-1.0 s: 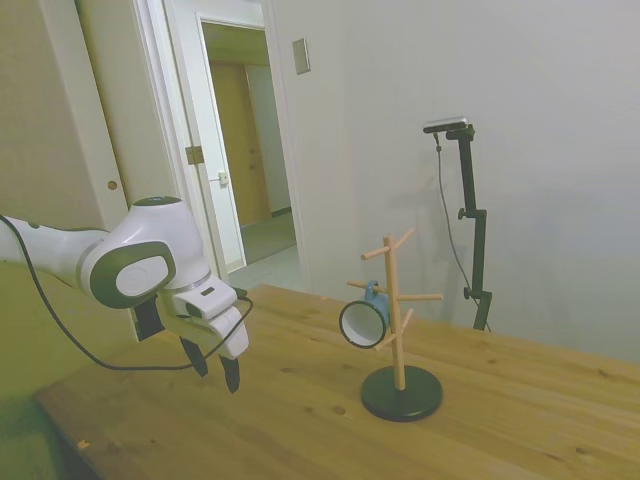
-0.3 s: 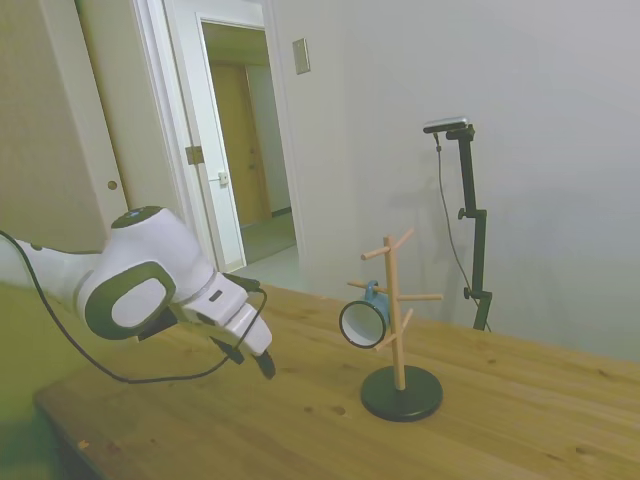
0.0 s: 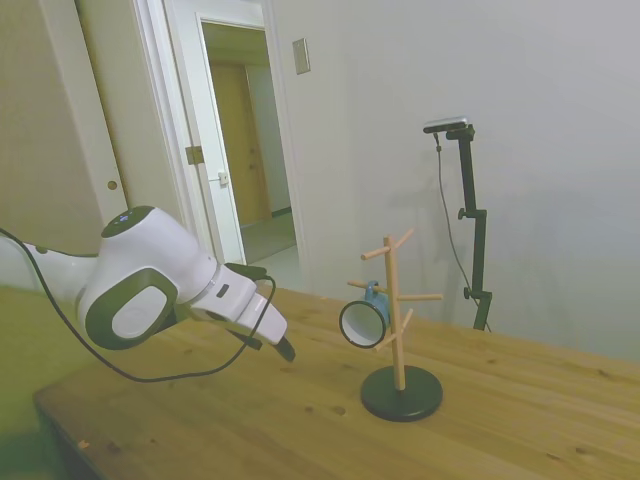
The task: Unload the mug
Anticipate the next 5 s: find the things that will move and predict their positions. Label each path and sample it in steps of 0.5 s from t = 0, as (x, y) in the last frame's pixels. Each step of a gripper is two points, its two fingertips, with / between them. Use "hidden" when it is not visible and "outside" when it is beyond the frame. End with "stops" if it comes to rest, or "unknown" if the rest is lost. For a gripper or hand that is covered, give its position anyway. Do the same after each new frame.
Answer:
blue mug: (367, 319) (367, 319) (367, 319) (367, 319) (367, 318) (366, 316) (361, 312) (352, 308) (334, 297) (300, 302) (265, 349)
gripper: (293, 355)/(262, 345) (328, 334)/(297, 323) (355, 326)/(324, 316) (364, 320)/(333, 310) (359, 320)/(337, 313) (353, 318)/(342, 315) (346, 316)/(346, 316) (336, 307)/(336, 307) (323, 293)/(323, 293) (278, 301)/(278, 301) (251, 352)/(251, 352)

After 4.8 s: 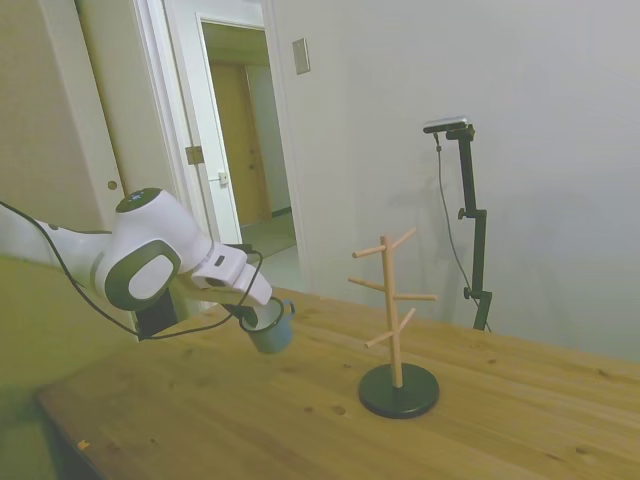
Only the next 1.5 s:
blue mug: (268, 325) (261, 386) (260, 393) (262, 393)
gripper: (254, 325)/(254, 325) (247, 380)/(247, 380) (244, 386)/(244, 386) (248, 381)/(243, 380)

